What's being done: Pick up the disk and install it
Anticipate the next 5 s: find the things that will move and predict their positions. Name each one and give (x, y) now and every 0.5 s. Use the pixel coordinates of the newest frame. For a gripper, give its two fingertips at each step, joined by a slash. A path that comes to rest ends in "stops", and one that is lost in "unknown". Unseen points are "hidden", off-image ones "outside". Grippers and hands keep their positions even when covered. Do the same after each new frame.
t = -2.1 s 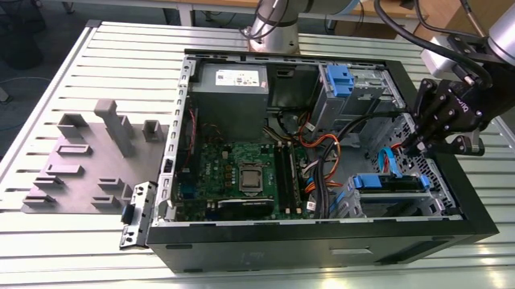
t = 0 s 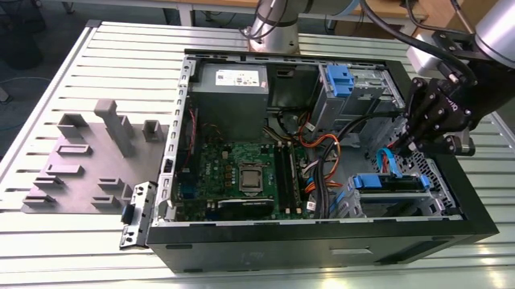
black power connector with colored wires: (398, 148) (399, 152) (400, 154) (402, 153) (404, 155) (406, 158) (407, 160) (407, 162) stops
gripper: (402, 149)/(404, 152) (404, 153)/(406, 157) (406, 153)/(407, 157) (408, 151)/(410, 155) (410, 155)/(412, 159) (412, 159)/(414, 163) (413, 163)/(415, 167) (413, 166)/(415, 170) stops

